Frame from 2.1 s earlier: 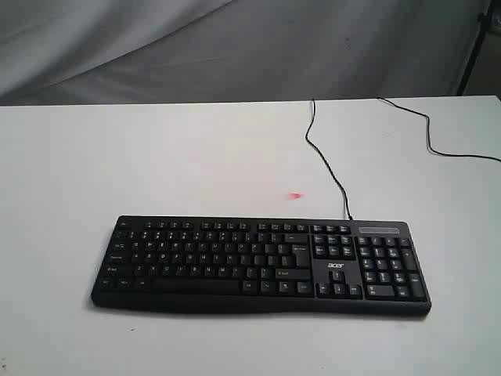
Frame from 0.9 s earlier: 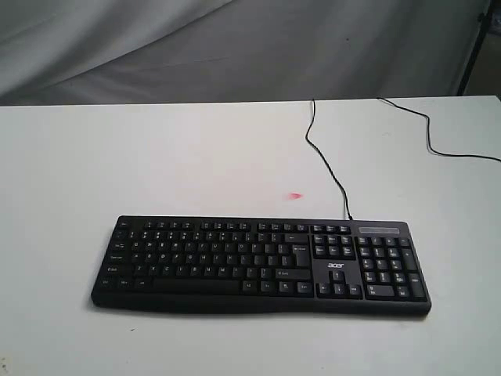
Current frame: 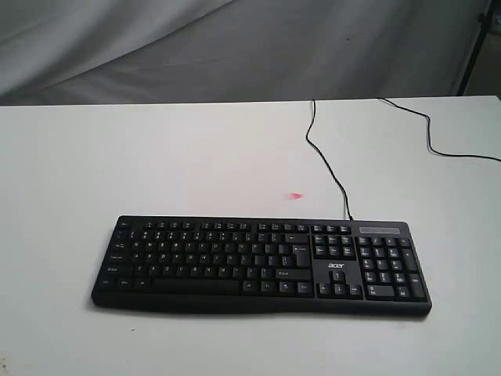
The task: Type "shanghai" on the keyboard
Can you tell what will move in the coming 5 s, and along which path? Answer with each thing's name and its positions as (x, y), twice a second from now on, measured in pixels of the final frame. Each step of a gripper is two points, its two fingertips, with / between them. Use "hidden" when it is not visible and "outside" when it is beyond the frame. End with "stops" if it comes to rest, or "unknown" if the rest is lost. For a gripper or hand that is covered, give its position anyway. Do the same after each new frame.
robot's right gripper: outside outside outside (313, 46)/(313, 46) (355, 59)/(355, 59) (326, 100)/(326, 100) (222, 165)/(222, 165) (152, 229)/(152, 229) (131, 243)/(131, 243) (120, 252)/(120, 252) (127, 259)/(127, 259)

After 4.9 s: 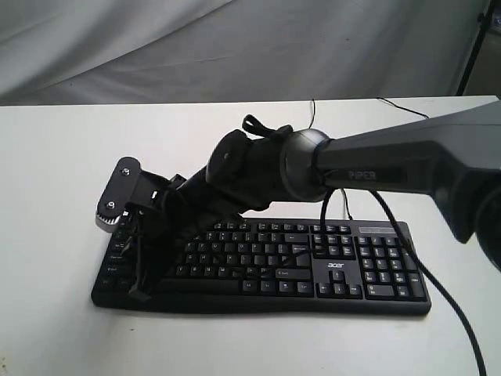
robot's right gripper: (124, 259)/(124, 259) (133, 260)/(133, 260) (137, 257)/(137, 257) (140, 259)/(140, 259) (140, 259)/(140, 259) (132, 248)/(132, 248) (133, 251)/(133, 251) (154, 250)/(154, 250) (188, 251)/(188, 251) (194, 256)/(194, 256) (195, 260)/(195, 260)

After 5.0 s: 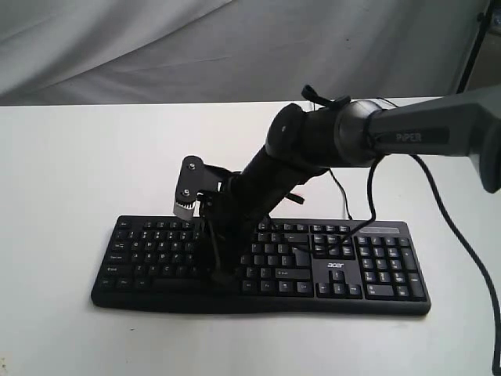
robot's right gripper: (195, 260)/(195, 260) (195, 262)/(195, 262) (192, 256)/(192, 256) (178, 245)/(178, 245) (143, 266)/(143, 266) (111, 243)/(111, 243) (112, 248)/(112, 248) (117, 253)/(117, 253) (121, 257)/(121, 257) (127, 257)/(127, 257) (128, 257)/(128, 257)

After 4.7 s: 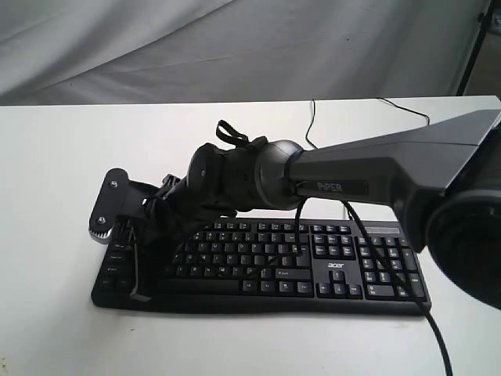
robot's right gripper: (127, 257)/(127, 257) (129, 260)/(129, 260) (120, 246)/(120, 246) (161, 259)/(161, 259) (186, 262)/(186, 262) (191, 270)/(191, 270) (194, 267)/(194, 267) (195, 268)/(195, 268) (197, 273)/(197, 273) (199, 275)/(199, 275) (193, 256)/(193, 256)

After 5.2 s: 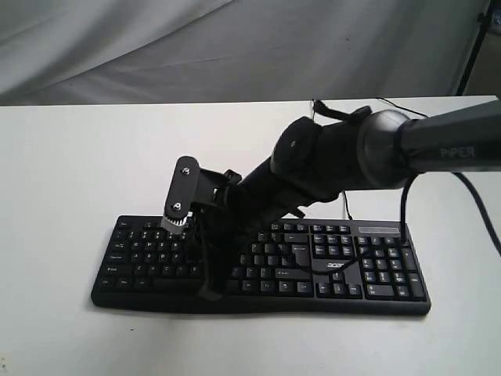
robot's right gripper: (185, 257)/(185, 257) (175, 254)/(175, 254) (179, 257)/(179, 257) (180, 258)/(180, 258) (179, 251)/(179, 251) (175, 244)/(175, 244) (190, 245)/(190, 245) (190, 254)/(190, 254) (191, 256)/(191, 256) (193, 260)/(193, 260) (193, 253)/(193, 253)

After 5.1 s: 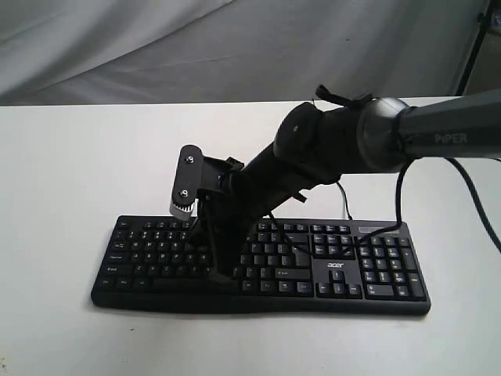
robot's right gripper: (190, 245)/(190, 245) (178, 249)/(178, 249) (150, 253)/(150, 253) (114, 251)/(114, 251) (119, 255)/(119, 255) (122, 255)/(122, 255) (122, 255)/(122, 255) (124, 257)/(124, 257) (126, 260)/(126, 260) (132, 250)/(132, 250) (170, 252)/(170, 252)

